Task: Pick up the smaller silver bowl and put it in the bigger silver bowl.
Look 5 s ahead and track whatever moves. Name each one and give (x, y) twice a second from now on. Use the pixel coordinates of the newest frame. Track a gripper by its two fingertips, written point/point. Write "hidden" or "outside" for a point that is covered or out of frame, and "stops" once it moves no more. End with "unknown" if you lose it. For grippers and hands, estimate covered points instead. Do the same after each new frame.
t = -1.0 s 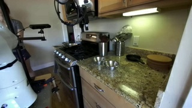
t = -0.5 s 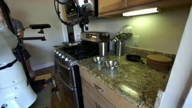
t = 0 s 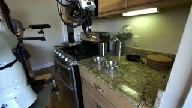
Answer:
gripper: (90, 32)/(87, 34) (99, 40)/(95, 41) (104, 47)/(100, 48) (104, 48)/(100, 48) (110, 54)/(106, 54) (113, 64)/(109, 61) (113, 71)/(109, 67) (114, 72)/(111, 68) (114, 72)/(111, 69) (113, 71)/(112, 70) (115, 68)/(114, 68)

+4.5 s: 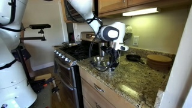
small silver bowl: (107, 65) (108, 63) (108, 62) (108, 60) (109, 61) (105, 59) (101, 57) (98, 55) (96, 55) (98, 59) (99, 59)
gripper: (113, 71)/(112, 70) (115, 68)/(114, 68) (115, 67)/(115, 66) (115, 67)/(114, 66) (115, 67)/(115, 66) (114, 63)/(113, 63) (106, 59)/(106, 59) (102, 58)/(101, 57) (100, 57)/(99, 57) (101, 58)/(100, 57) (103, 59)/(99, 55)

